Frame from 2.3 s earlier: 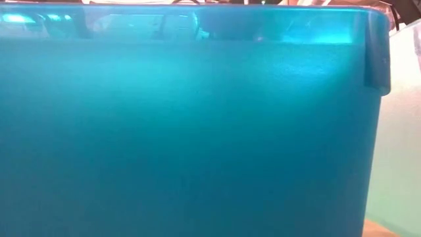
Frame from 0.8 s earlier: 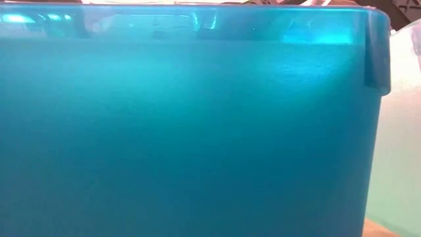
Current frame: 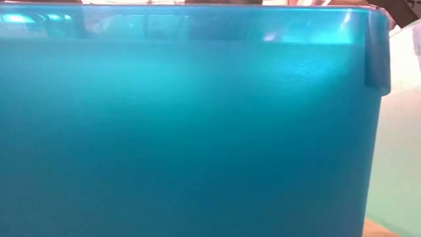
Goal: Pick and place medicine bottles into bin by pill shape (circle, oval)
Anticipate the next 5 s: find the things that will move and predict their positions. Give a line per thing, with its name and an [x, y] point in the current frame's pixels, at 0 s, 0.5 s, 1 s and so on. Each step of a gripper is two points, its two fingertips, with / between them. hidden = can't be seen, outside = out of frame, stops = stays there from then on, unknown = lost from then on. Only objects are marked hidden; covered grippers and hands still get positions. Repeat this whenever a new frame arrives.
orange medicine bottle: hidden [196, 12] [204, 1] [178, 8] [171, 76] [175, 124] hidden hidden hidden hidden hidden
robot gripper: outside outside outside outside [141, 66]/[204, 72] [145, 115]/[207, 122] [141, 135]/[204, 142] [135, 142]/[197, 148] [135, 142]/[197, 148] [125, 142]/[207, 148] outside

